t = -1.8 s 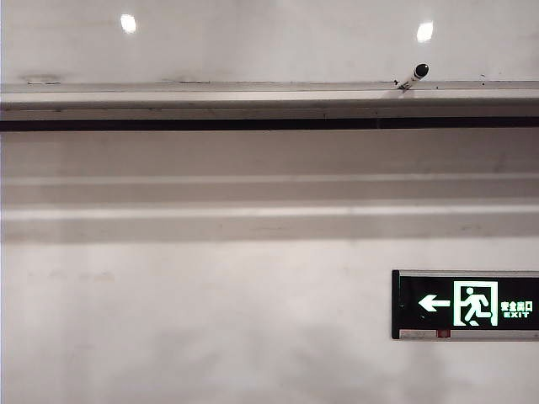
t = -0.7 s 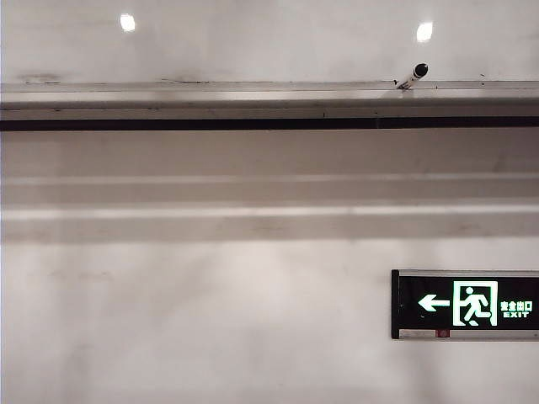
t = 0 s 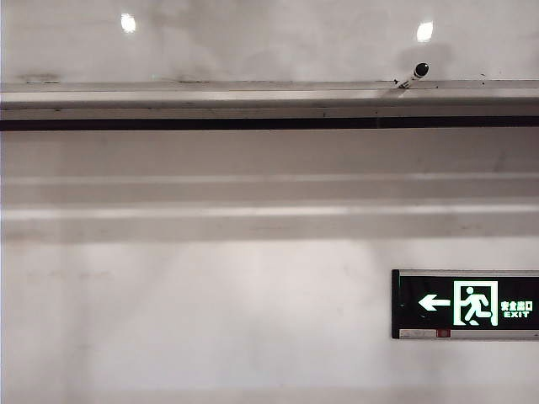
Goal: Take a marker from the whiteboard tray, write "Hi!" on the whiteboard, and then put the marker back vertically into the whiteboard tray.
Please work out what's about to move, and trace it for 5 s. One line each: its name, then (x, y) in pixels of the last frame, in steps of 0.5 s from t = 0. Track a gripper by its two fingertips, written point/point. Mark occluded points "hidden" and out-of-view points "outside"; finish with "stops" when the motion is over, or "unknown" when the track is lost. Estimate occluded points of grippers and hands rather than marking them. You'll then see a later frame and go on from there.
robot's right gripper: outside outside outside outside (374, 30)/(429, 38) (379, 65)/(430, 67) (383, 67)/(432, 70) (386, 86)/(422, 88) (401, 88)/(409, 88) (414, 70)/(421, 71) outside

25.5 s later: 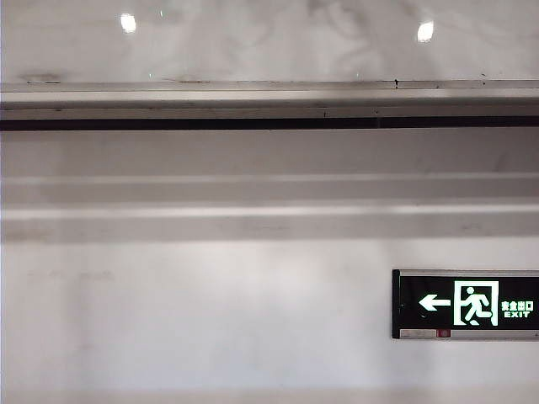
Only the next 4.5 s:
white marker with black ends: hidden hidden hidden hidden (403, 29) (418, 43) (420, 65) (413, 77) (410, 77) (406, 82)
robot's right gripper: outside outside outside outside (402, 35)/(409, 36) (410, 45)/(418, 45) (410, 72)/(417, 72) (402, 78)/(409, 79) (400, 78)/(407, 78) (395, 84)/(402, 84)

